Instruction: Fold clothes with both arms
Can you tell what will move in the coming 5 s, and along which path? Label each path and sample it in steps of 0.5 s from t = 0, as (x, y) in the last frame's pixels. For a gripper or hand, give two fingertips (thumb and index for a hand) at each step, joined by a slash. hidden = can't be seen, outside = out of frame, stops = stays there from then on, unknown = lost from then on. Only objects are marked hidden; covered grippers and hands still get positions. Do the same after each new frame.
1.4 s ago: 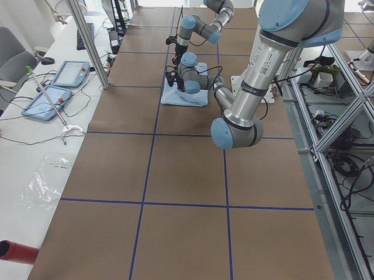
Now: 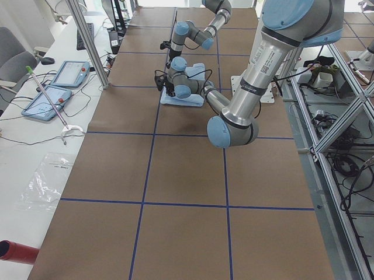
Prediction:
hand on the right: outside outside outside outside outside (11, 14)/(15, 17) (18, 16)/(21, 19) (31, 19)/(34, 21) (42, 21)/(45, 23) (50, 22)/(54, 25) (54, 24)/(58, 27)
robot's left gripper: (167, 94)/(167, 94) (166, 95)/(166, 95) (167, 97)/(166, 93) (165, 101)/(161, 89) (155, 112)/(154, 99) (144, 147)/(151, 132) (145, 177)/(155, 161) (146, 189)/(155, 172) (154, 192)/(161, 174) (159, 199)/(167, 180) (160, 201)/(168, 181)
robot's right gripper: (170, 74)/(170, 74) (169, 75)/(169, 75) (167, 77)/(170, 74) (162, 70)/(168, 66) (163, 47)/(166, 40) (172, 27)/(172, 20) (182, 12)/(179, 6) (184, 11)/(181, 6) (183, 9)/(182, 4) (185, 6)/(185, 2) (190, 6)/(191, 2)

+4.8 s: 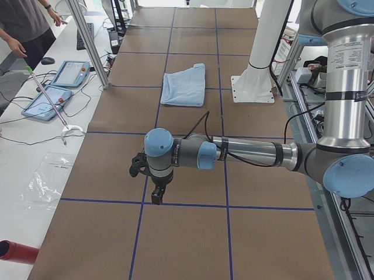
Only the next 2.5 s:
reacher tool with green handle: (54, 107) (50, 101) (46, 95) (43, 90) (34, 66) (25, 43)
hand on the left: (25, 51)/(26, 57) (23, 50)/(23, 55) (21, 48)/(20, 54) (19, 46)/(17, 53) (14, 37)/(14, 45) (9, 29)/(11, 36)
hand on the right: (55, 23)/(60, 26) (53, 26)/(57, 29) (50, 28)/(54, 31) (48, 30)/(51, 34) (47, 27)/(50, 32) (46, 24)/(50, 29)

